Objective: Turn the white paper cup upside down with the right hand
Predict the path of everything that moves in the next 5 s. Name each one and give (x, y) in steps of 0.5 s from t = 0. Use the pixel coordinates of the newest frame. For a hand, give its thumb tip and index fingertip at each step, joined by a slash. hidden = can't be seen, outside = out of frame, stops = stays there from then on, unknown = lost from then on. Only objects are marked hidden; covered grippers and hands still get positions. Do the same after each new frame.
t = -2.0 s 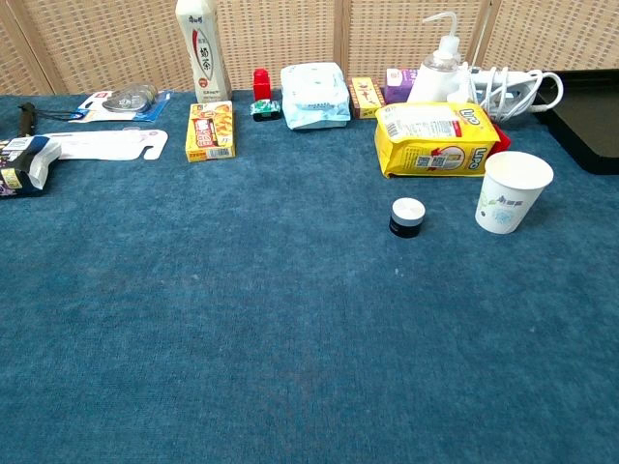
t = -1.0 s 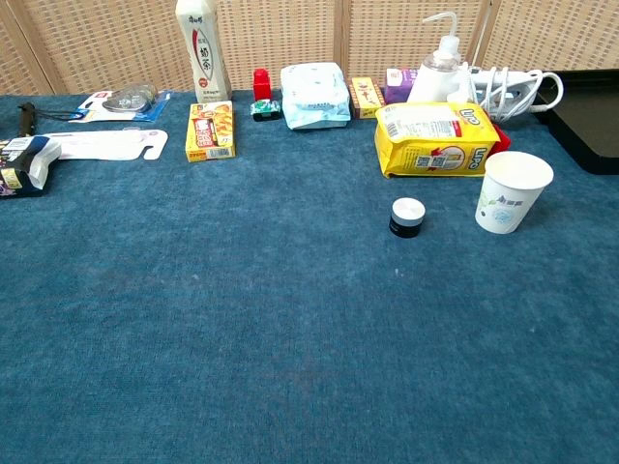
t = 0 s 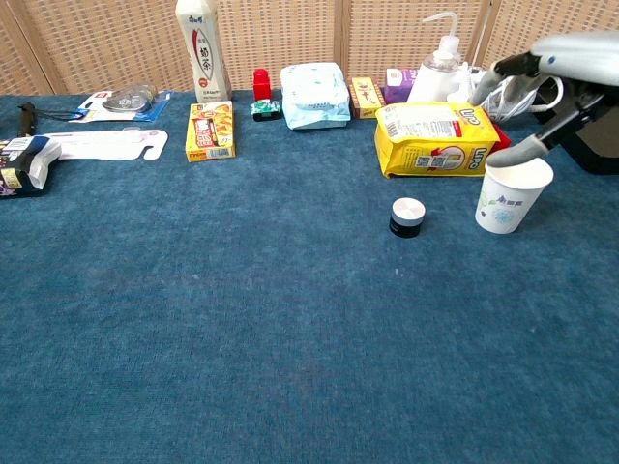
white paper cup: (511, 190) (511, 190) (511, 190) (511, 190) (516, 193) (511, 185) (482, 225) (501, 243) stops
right robot hand: (487, 161)/(473, 103) (469, 193)/(457, 139) (483, 199)/(474, 151) (496, 196)/(486, 160) (494, 195)/(496, 161) (493, 178)/(500, 149) (476, 205)/(481, 180) (515, 211)/(501, 175) (509, 215)/(485, 170) (494, 249)/(467, 199) (487, 268)/(459, 217)

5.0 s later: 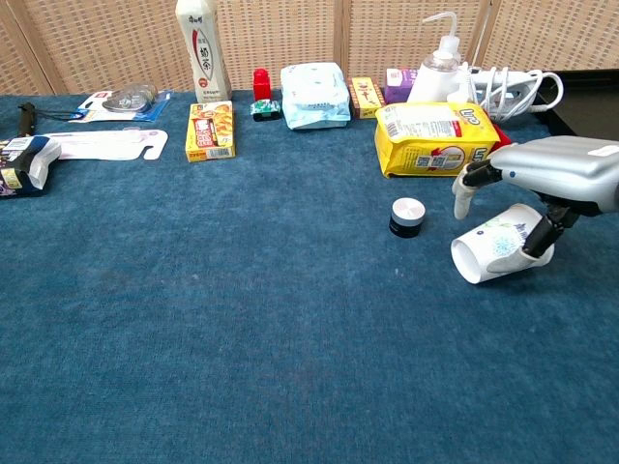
white paper cup: (505, 245) (506, 245) (504, 244) (472, 199) (433, 177) (416, 166) (409, 159) (393, 163) (389, 175) (403, 187) (416, 202)
right robot hand: (487, 268)/(459, 217) (488, 278)/(466, 234) (488, 277)/(467, 234) (457, 210)/(447, 167) (412, 167)/(420, 134) (395, 155)/(408, 124) (386, 147)/(401, 119) (369, 152)/(386, 125) (365, 165)/(382, 138) (384, 173)/(392, 145) (413, 163)/(418, 113)

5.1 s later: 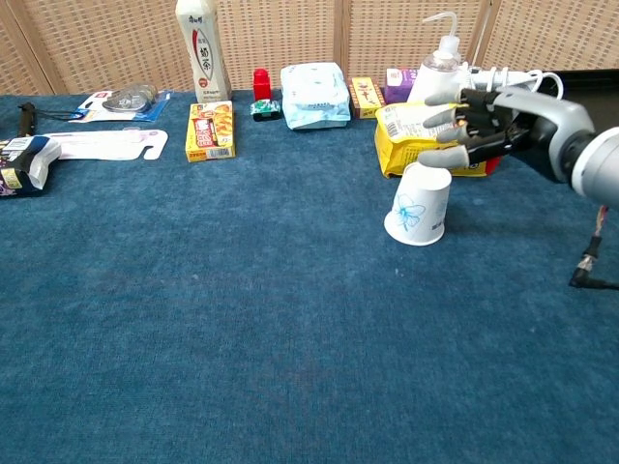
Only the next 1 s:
right robot hand: (420, 159)/(426, 102) (488, 98)/(487, 59) (585, 140)/(593, 108)

